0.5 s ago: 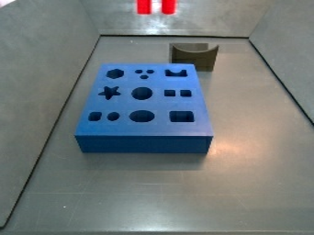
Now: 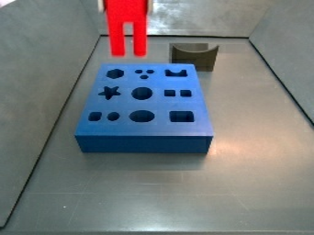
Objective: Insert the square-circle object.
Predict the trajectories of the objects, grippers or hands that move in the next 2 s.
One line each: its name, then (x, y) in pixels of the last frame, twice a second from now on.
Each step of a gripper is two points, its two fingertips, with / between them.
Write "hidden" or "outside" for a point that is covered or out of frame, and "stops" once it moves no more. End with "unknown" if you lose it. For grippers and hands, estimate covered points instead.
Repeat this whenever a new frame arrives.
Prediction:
red square-circle peg: (127, 17) (114, 47) (107, 65) (102, 80) (97, 95)
robot gripper: (102, 12)/(150, 14) (93, 49)/(135, 48) (87, 68)/(128, 68) (83, 84)/(121, 84) (78, 99)/(115, 100)

